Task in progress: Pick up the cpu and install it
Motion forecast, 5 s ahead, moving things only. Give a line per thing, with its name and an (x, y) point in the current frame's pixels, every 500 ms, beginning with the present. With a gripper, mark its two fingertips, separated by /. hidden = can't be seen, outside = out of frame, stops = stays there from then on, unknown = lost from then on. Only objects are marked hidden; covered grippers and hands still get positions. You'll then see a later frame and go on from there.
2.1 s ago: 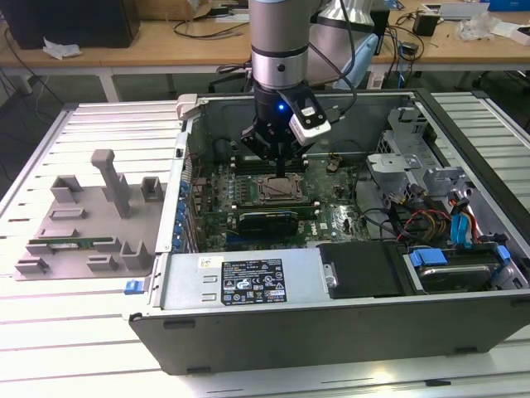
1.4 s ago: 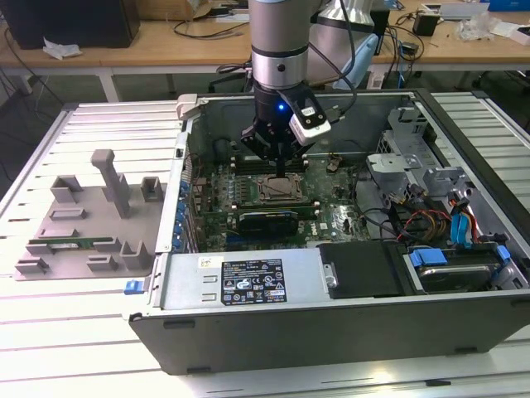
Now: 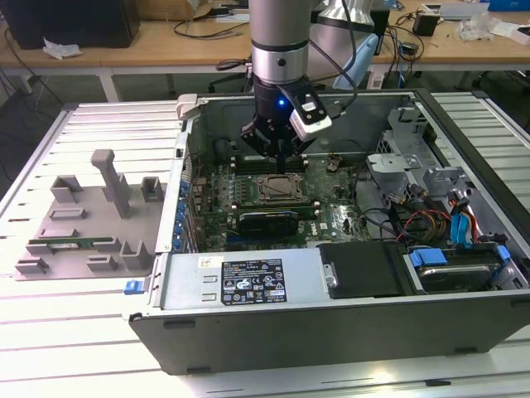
gripper: (282, 173)/(281, 173) (282, 175)/(282, 175) (283, 181)/(283, 181) (283, 187)/(283, 187) (282, 191)/(282, 191) (282, 192)/(281, 192) (280, 193)/(279, 193) (277, 193)/(277, 193) (276, 195)/(275, 195) (273, 196)/(273, 196) (270, 197)/(270, 197)

